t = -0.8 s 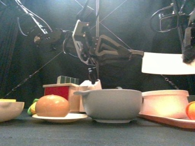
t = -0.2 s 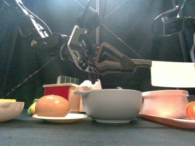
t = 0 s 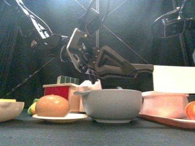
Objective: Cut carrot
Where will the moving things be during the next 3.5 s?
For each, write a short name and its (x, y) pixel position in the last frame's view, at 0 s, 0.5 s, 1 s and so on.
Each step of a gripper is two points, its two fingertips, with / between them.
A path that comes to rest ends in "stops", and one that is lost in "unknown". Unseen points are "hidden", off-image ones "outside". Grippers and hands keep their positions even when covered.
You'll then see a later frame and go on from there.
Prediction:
toy cleaver with white blade: (171, 78) (172, 82) (172, 86) (174, 90) (174, 92) (174, 95) (174, 96) (173, 85)
orange toy carrot: (192, 111) (192, 111) (192, 111) (192, 112) (192, 112) (191, 112) (187, 112) (182, 111)
left gripper: (137, 72)/(134, 76) (139, 77)/(136, 81) (139, 81)/(136, 85) (141, 84)/(137, 88) (142, 86)/(138, 89) (142, 87)/(139, 90) (143, 87)/(139, 91) (140, 78)/(137, 82)

